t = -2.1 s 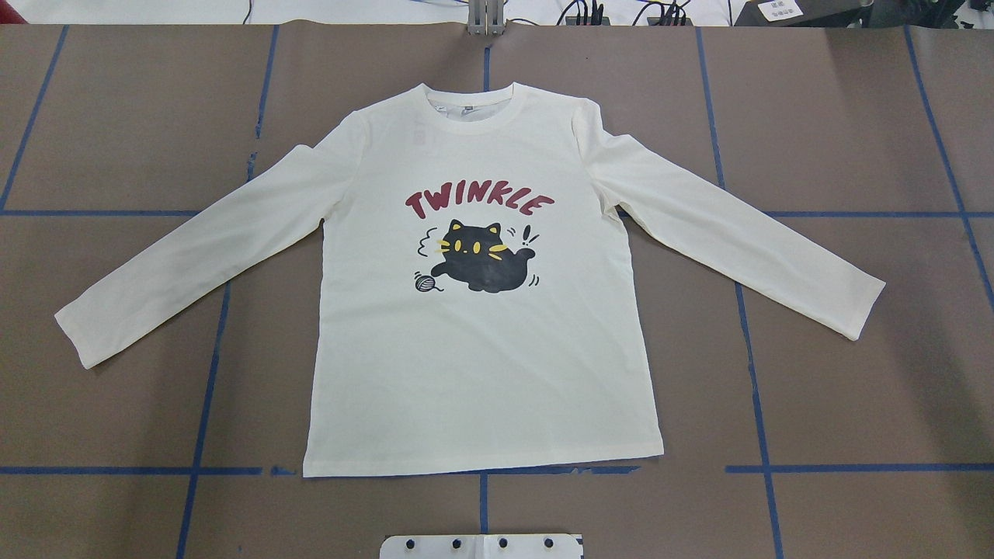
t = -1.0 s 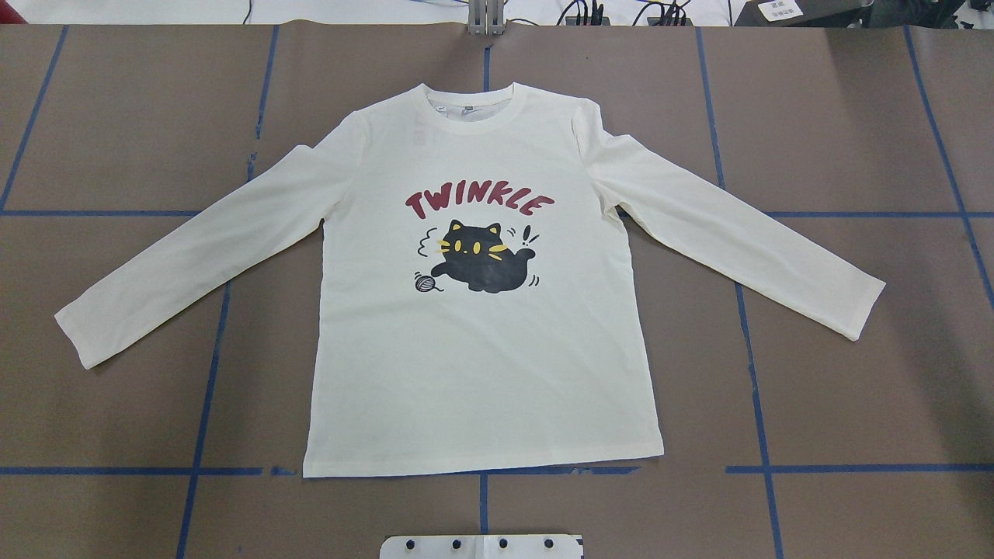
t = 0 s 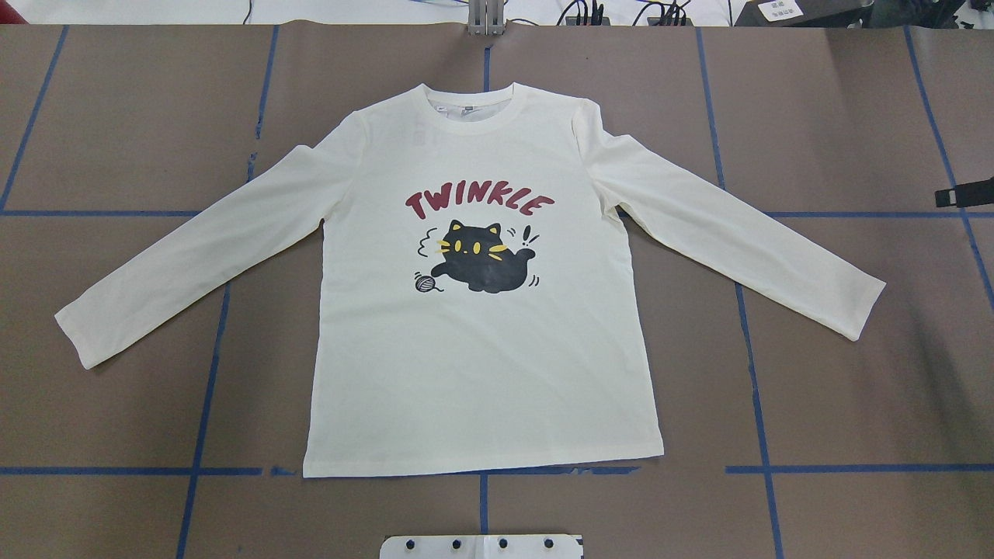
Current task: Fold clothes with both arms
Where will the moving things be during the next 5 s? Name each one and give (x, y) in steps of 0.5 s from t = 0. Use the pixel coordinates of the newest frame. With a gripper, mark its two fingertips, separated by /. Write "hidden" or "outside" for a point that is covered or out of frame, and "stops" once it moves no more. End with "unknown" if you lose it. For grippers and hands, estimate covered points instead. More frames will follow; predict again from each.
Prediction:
robot's right gripper: (941, 198)/outside (873, 257)/(910, 253) (868, 288)/(894, 283) (867, 287)/(892, 282) (863, 284)/(885, 280) (866, 285)/(885, 282) (867, 287)/(887, 283) (868, 286)/(884, 283) (869, 276)/(870, 276) (857, 252)/(858, 252) (799, 191)/(799, 191)

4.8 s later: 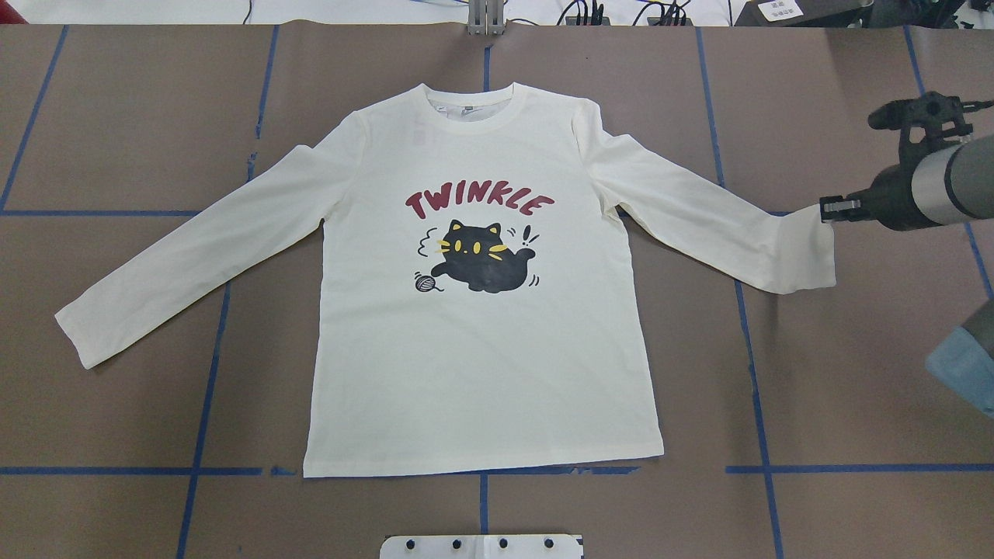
white long-sleeve shirt: (477, 278) (466, 278) (455, 277) (449, 280) stops
robot's left gripper: outside outside outside outside outside outside outside outside outside/(48, 270) (27, 301)/(74, 334) (49, 329)/(92, 362)
robot's right gripper: (824, 215)/(825, 215) (743, 138)/(743, 138) (582, 71)/(582, 71) (438, 89)/(439, 89) (376, 129)/(377, 129) (336, 128)/(376, 137) (351, 78)/(416, 89) (461, 36)/(532, 35) (667, 78)/(734, 61) (767, 136)/(831, 113) (778, 144)/(842, 121)

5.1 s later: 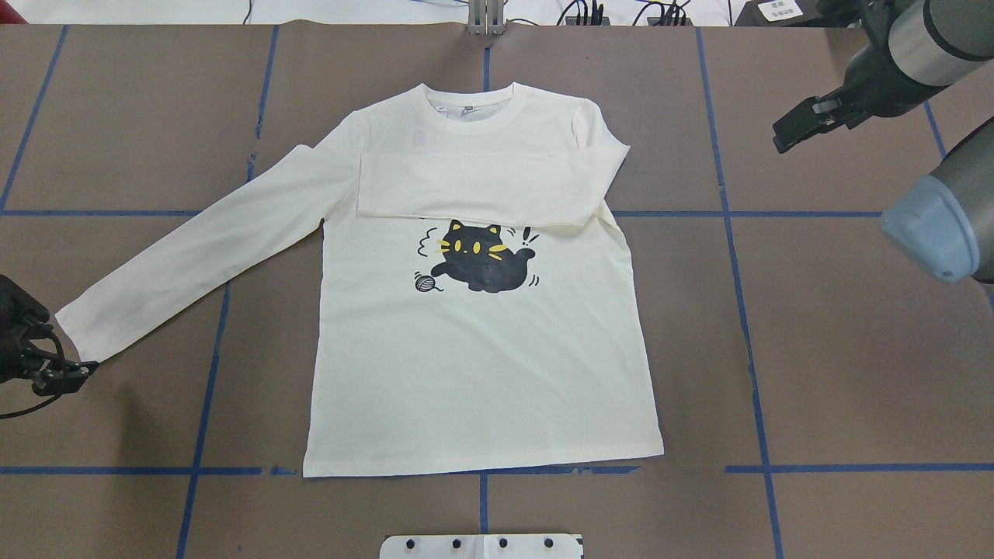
white long-sleeve shirt: (447, 281) (447, 281) (447, 281) (447, 281) (449, 280) (453, 278) (462, 278) (473, 280) (479, 283) stops
robot's left gripper: (53, 332)/(94, 366) (58, 337)/(97, 369) (65, 343)/(101, 374) (79, 349)/(101, 368) (95, 328)/(96, 330) (111, 221)/(112, 222) (210, 112)/(212, 113) (366, 69)/(367, 69) (499, 131)/(500, 131) (555, 170)/(557, 170) (576, 173)/(593, 176)

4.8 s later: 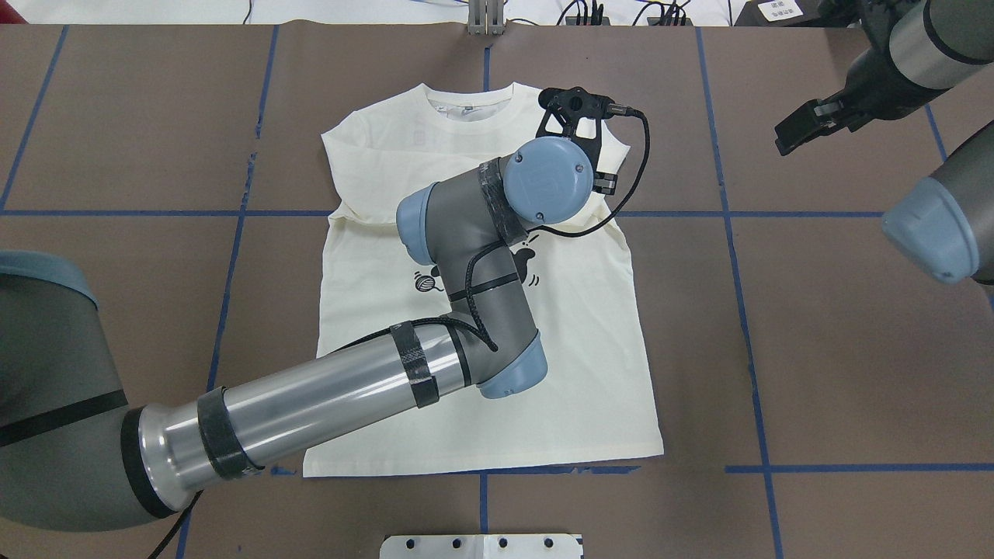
robot's left gripper: (573, 174)/(575, 175) (563, 165)/(614, 174) (443, 197)/(503, 213) (336, 273)/(395, 287) (300, 374)/(344, 372) (299, 440)/(330, 434) (297, 447)/(326, 441) (300, 456)/(328, 450) (304, 464)/(329, 458) stops
robot's right gripper: (781, 147)/(845, 125) (775, 148)/(838, 126) (718, 180)/(781, 177) (666, 310)/(729, 323) (635, 384)/(694, 405) stops

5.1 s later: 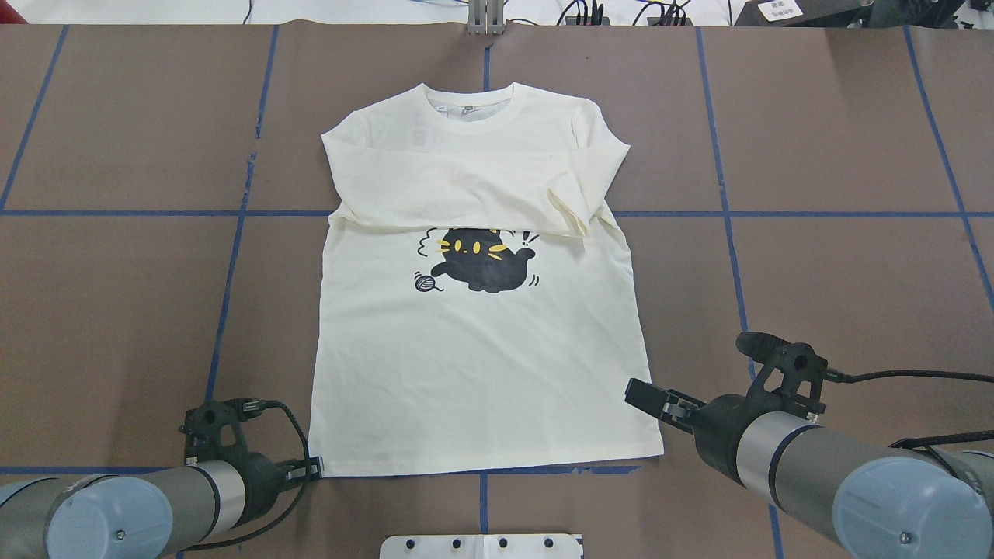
white long-sleeve shirt: (480, 284) (480, 284) (480, 284) (480, 284) (480, 284) (480, 284) (480, 284) (480, 284) (480, 284) (480, 283) (474, 331)
robot's left gripper: (305, 466)/(323, 462) (313, 464)/(314, 464) (321, 462)/(322, 462) (325, 449)/(326, 449) (323, 438)/(324, 438) (322, 437)/(324, 437) (322, 436)/(323, 436) (322, 435)/(323, 435) (322, 436)/(323, 435) (311, 441)/(313, 440) (246, 502)/(247, 502)
robot's right gripper: (630, 387)/(689, 409) (631, 387)/(689, 409) (643, 397)/(693, 420) (663, 425)/(707, 446) (650, 430)/(683, 446) (642, 432)/(673, 446) (643, 438)/(672, 451) (642, 442)/(665, 452) (656, 445)/(657, 445) (660, 436)/(661, 437) (715, 457)/(716, 457)

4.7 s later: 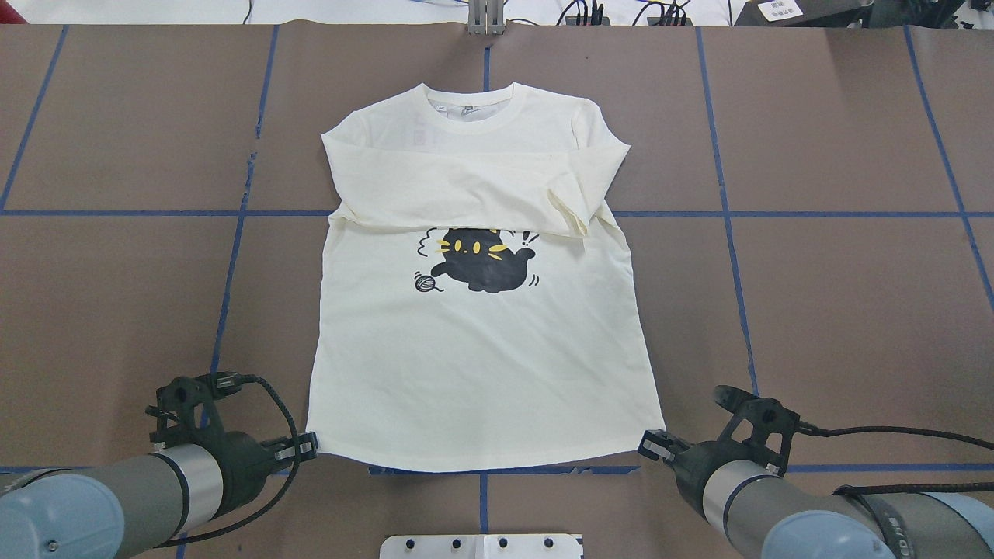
white long-sleeve shirt: (480, 283) (470, 362) (472, 328) (475, 277) (474, 267) stops
robot's left gripper: (295, 461)/(296, 460) (225, 508)/(227, 508) (235, 344)/(236, 344) (249, 218)/(251, 218) (287, 185)/(289, 185) (309, 173)/(311, 173) (313, 179)/(315, 179) (278, 193)/(321, 199) (253, 282)/(307, 283) (285, 327)/(316, 325) (305, 351)/(334, 349)
robot's right gripper: (674, 444)/(676, 444) (731, 444)/(733, 444) (710, 336)/(712, 336) (692, 211)/(693, 212) (647, 160)/(649, 160) (617, 150)/(618, 151) (608, 166)/(613, 167) (601, 150)/(642, 157) (600, 148)/(658, 157) stops

